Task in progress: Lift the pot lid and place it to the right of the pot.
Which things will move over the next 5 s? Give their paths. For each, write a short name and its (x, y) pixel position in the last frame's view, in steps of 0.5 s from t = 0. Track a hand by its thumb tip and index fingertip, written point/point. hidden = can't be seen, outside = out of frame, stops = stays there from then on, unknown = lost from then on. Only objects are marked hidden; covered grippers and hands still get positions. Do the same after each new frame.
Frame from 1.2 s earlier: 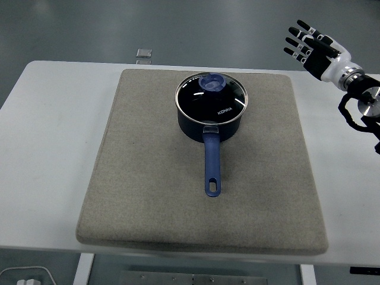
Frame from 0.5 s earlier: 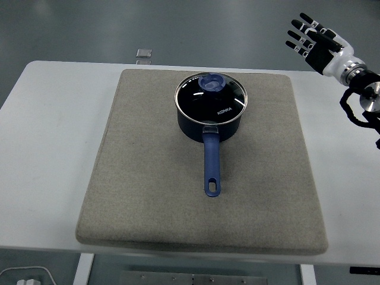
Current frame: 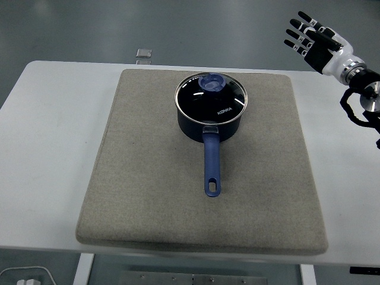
black and white robot hand: (292, 22)/(299, 13) (281, 22)/(290, 8) (253, 31)/(258, 5) (228, 46)/(225, 8) (228, 71)/(207, 35) (225, 89)/(194, 62) (231, 94)/(200, 69) (226, 96)/(196, 73) (222, 97)/(194, 76) (222, 97)/(198, 77) (221, 96)/(199, 77)

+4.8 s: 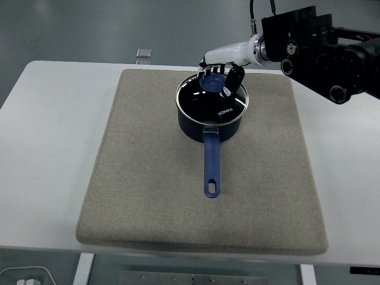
glass lid with blue knob: (212, 99) (213, 97) (215, 93) (239, 82) (272, 83) (289, 96) (289, 107) (282, 114) (278, 116) stops
black and white robot hand: (221, 96)/(199, 77) (222, 94)/(200, 75) (225, 88)/(202, 70) (246, 78)/(227, 60) (278, 80)/(262, 63) (294, 93)/(280, 76) (293, 105)/(281, 88) (287, 112)/(274, 94) (281, 111)/(265, 84) (265, 93)/(250, 60) (241, 46)/(238, 9)

